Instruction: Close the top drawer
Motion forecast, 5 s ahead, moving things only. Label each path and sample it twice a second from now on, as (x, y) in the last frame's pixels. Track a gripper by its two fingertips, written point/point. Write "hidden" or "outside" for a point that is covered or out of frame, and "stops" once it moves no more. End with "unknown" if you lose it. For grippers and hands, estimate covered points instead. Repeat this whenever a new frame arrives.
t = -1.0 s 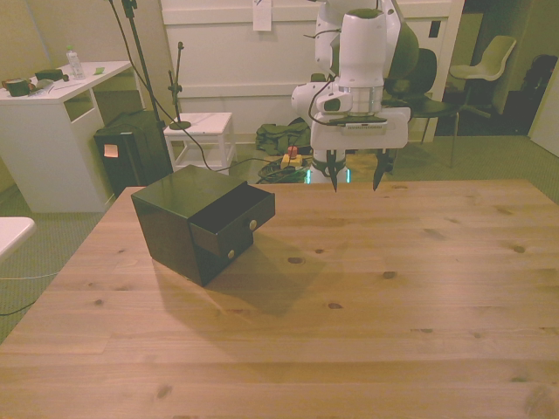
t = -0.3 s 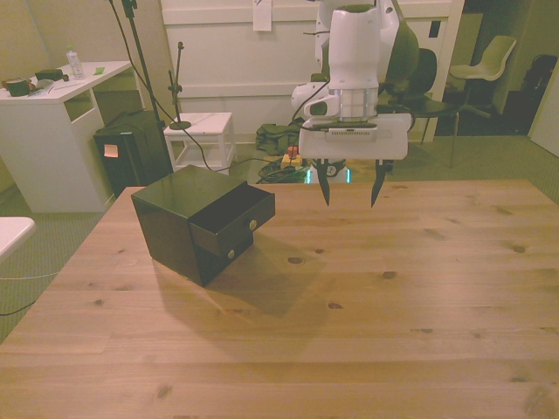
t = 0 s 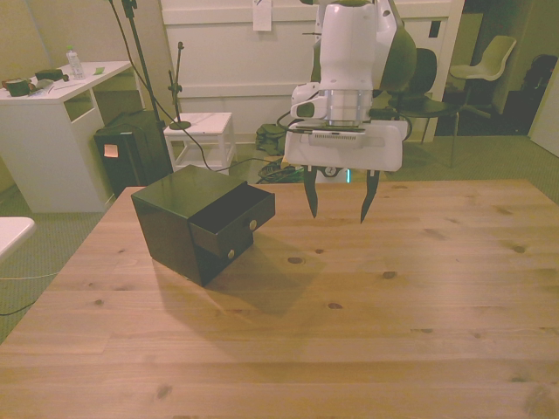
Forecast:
black top drawer with brass knob: (215, 211) (215, 211) (215, 211) (215, 211) (215, 211) (215, 211) (215, 211) (211, 209) (204, 206) (200, 204) (197, 202)
robot gripper: (314, 218)/(362, 223) (286, 223)/(332, 231) (271, 225)/(317, 235) (270, 227)/(308, 235) (271, 227)/(295, 233) (273, 229)/(279, 230) (263, 227)/(267, 229) (246, 226)/(250, 228) (242, 220)/(246, 221) (244, 213)/(248, 215) (246, 206)/(250, 208)

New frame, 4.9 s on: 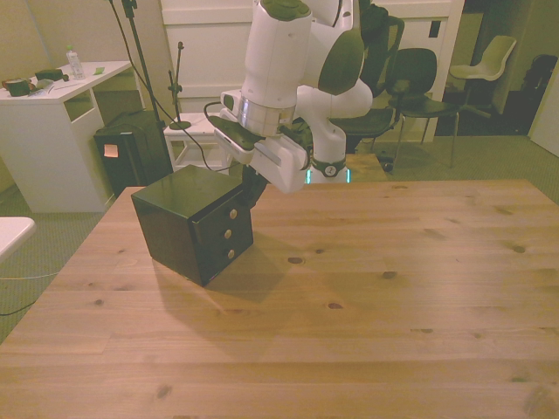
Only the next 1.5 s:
robot gripper: (246, 208)/(250, 209) (245, 200)/(248, 202) stops

